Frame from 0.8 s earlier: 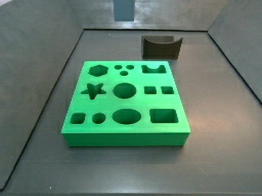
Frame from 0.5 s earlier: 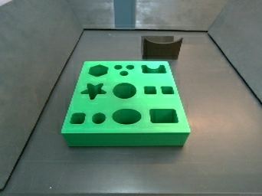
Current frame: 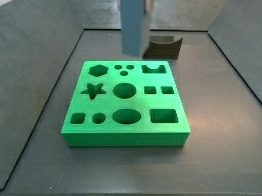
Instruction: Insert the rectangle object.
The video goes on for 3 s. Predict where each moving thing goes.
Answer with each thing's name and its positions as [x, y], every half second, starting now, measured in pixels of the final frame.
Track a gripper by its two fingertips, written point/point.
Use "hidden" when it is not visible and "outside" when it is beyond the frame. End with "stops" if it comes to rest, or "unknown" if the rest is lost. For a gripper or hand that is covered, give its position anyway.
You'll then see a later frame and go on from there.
blue rectangular block: [136, 20] [157, 44] [160, 62] [162, 80] [164, 91] [168, 96] [171, 102]
gripper: [146, 6]/[122, 4] [169, 43]/[145, 38] [179, 73]/[159, 63] [171, 89]/[158, 75] [163, 99]/[159, 84] [170, 99]/[167, 84] [169, 112]/[165, 97]

